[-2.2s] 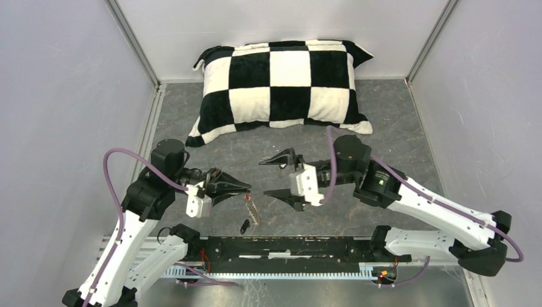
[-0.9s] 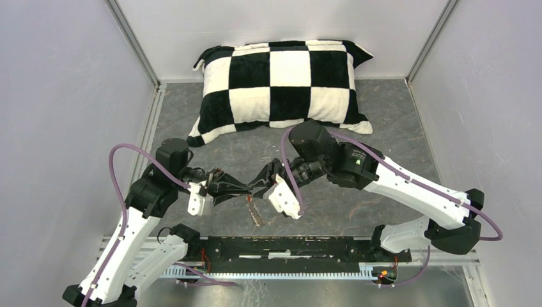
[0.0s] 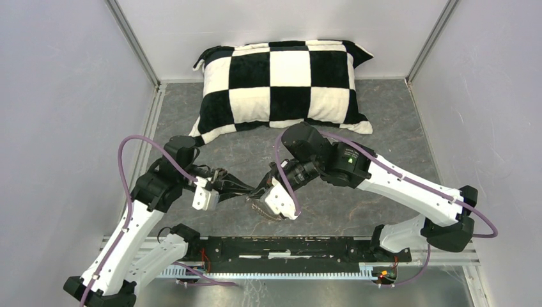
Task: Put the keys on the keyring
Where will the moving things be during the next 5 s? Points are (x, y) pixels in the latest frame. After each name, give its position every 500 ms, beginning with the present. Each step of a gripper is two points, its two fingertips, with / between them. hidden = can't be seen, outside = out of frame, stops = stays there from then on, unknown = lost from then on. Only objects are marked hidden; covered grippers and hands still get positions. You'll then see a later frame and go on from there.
large metal keyring with red grip: (265, 208) (254, 195) (268, 216) (267, 223) (263, 223) (265, 222) (264, 222) (264, 222) (263, 223) (262, 215) (247, 198)
key with black tag: hidden hidden (289, 232) (276, 222) hidden (270, 216) (268, 217) (269, 217) (269, 217) (269, 213) (252, 202)
robot's left gripper: (254, 191)/(254, 191) (254, 186)/(252, 194) (248, 190)/(248, 190) (249, 189)/(249, 189) (243, 151)/(245, 157) (220, 133)/(227, 145) (220, 135)/(231, 155) (220, 134)/(232, 156) (221, 136)/(233, 158) (226, 145)/(235, 170) (234, 182)/(232, 201)
robot's right gripper: (250, 197)/(250, 197) (254, 202)/(254, 202) (259, 201)/(258, 201) (265, 203)/(263, 179) (266, 225)/(262, 204) (245, 227)/(242, 215) (244, 229)/(242, 220) (245, 228)/(244, 222) (242, 225)/(242, 225) (245, 205)/(245, 205) (241, 190)/(241, 190)

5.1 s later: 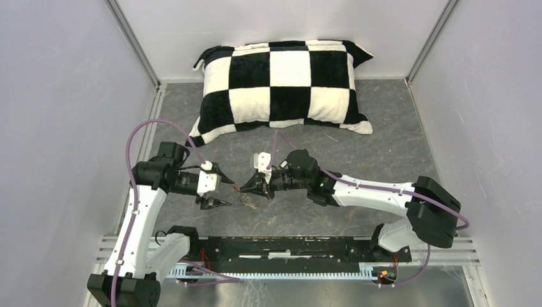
key with black tag: (249, 200) (243, 204) (235, 204) (242, 206) (244, 202) (245, 198) (238, 201) (242, 201) (246, 198) stops
robot's left gripper: (234, 184)/(232, 203) (236, 188)/(235, 200) (236, 192)/(236, 196) (236, 192)/(236, 192) (236, 190)/(236, 190) (235, 190)/(235, 190) (235, 188)/(235, 188) (237, 188)/(237, 188) (238, 184)/(238, 184) (238, 185)/(238, 185) (238, 182)/(238, 191)
robot's right gripper: (240, 190)/(240, 190) (238, 192)/(238, 192) (238, 191)/(238, 191) (237, 197)/(238, 188) (255, 195)/(260, 162) (252, 186)/(253, 166) (249, 195)/(249, 171) (246, 189)/(246, 175) (239, 190)/(238, 180) (237, 182)/(237, 182) (239, 185)/(239, 185)

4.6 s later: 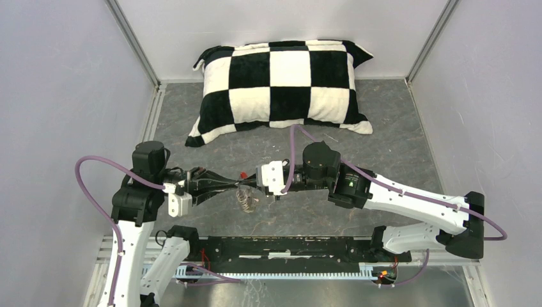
robot's right gripper: (238, 182)/(238, 182) (239, 185)/(239, 185) (241, 186)/(241, 186) (240, 186)/(240, 186) (238, 187)/(238, 187) (237, 188)/(237, 188) (237, 187)/(237, 187) (238, 186)/(238, 186) (238, 187)/(238, 187) (238, 186)/(238, 186) (240, 199)/(241, 181)

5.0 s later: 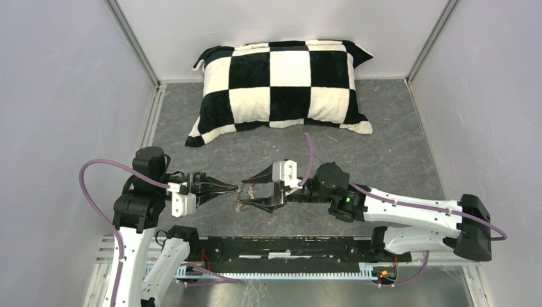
key with black tag: (250, 194) (255, 198) (247, 203) (247, 202) (249, 200) (251, 202) (251, 202) (253, 204) stops
key with black tag: hidden (284, 164) (284, 164) (284, 164) (284, 164) (283, 167) (282, 168) (284, 172) (276, 182) (266, 193) (260, 198)
robot's left gripper: (238, 188)/(238, 188) (237, 189)/(237, 189) (237, 193)/(237, 193) (238, 194)/(238, 194) (238, 193)/(238, 193) (238, 194)/(238, 194) (238, 194)/(238, 194) (238, 194)/(238, 194) (239, 193)/(239, 193) (240, 197)/(240, 197) (240, 200)/(240, 200)
robot's right gripper: (240, 199)/(242, 181) (276, 152)/(286, 133) (281, 160)/(286, 148) (277, 165)/(283, 158) (280, 167)/(286, 161) (278, 167)/(282, 162) (280, 166)/(281, 165) (285, 168)/(285, 168) (280, 181)/(280, 181) (265, 192)/(265, 192) (256, 200)/(256, 200)

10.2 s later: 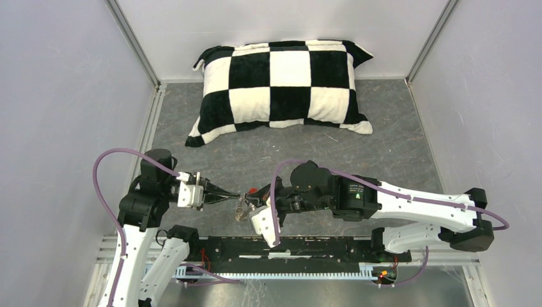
large metal keyring with red grip: (245, 204) (244, 205) (243, 206) (242, 206) (242, 210) (244, 210) (245, 195) (244, 188) (243, 191) (244, 189) (243, 185)
key with black tag: (251, 207) hidden hidden hidden hidden (250, 209) (250, 199) (248, 192) (250, 194) (253, 193) (249, 186)
key with black tag: (250, 199) hidden hidden hidden hidden (247, 197) (247, 188) (245, 181) stops
robot's left gripper: (240, 196)/(240, 196) (240, 197)/(240, 197) (239, 199)/(239, 199) (240, 199)/(240, 199) (239, 201)/(239, 201) (239, 201)/(239, 201) (238, 183)/(238, 183) (236, 179)/(236, 179) stops
robot's right gripper: (246, 198)/(246, 198) (243, 197)/(243, 197) (237, 194)/(237, 194) (235, 194)/(235, 194) (237, 197)/(234, 188) (241, 191)/(237, 168) (249, 183)/(252, 161) (243, 182)/(244, 167) (240, 185)/(241, 171) (244, 182)/(245, 168) (249, 192)/(249, 177)

